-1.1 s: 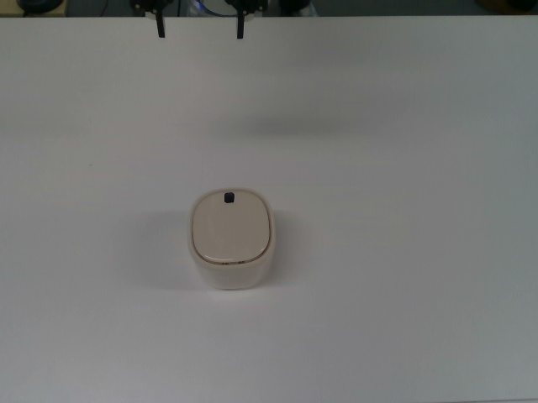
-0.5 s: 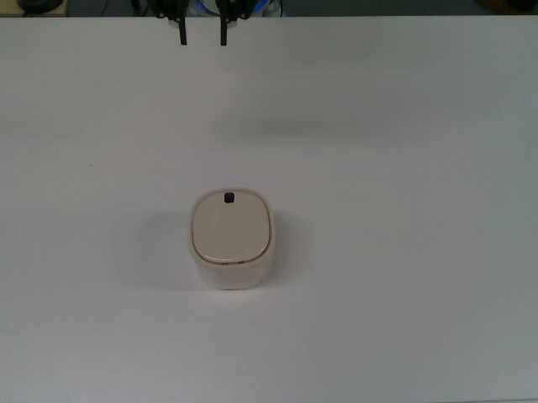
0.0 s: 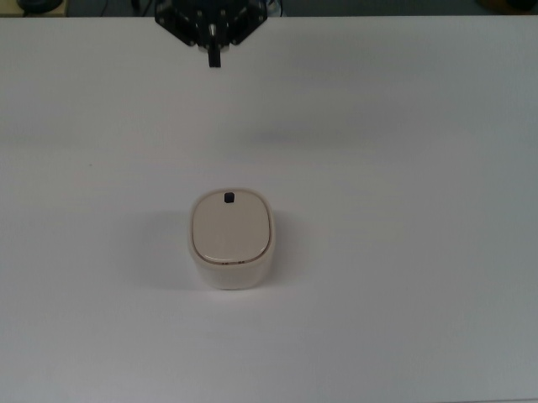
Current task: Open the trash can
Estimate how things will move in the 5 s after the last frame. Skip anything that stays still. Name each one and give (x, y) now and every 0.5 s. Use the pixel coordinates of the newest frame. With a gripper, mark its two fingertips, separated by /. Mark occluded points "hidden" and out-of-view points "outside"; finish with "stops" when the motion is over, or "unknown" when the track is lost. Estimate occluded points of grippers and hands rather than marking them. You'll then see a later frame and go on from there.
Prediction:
black robot gripper: (212, 66)/(218, 66) (234, 163)/(239, 163) (235, 206)/(241, 206) (237, 191)/(242, 191) (243, 157)/(248, 157) (215, 100)/(247, 98) (171, 54)/(236, 51) (153, 37)/(232, 35) (151, 37)/(229, 36) (144, 37)/(222, 37) (143, 37)/(221, 37)

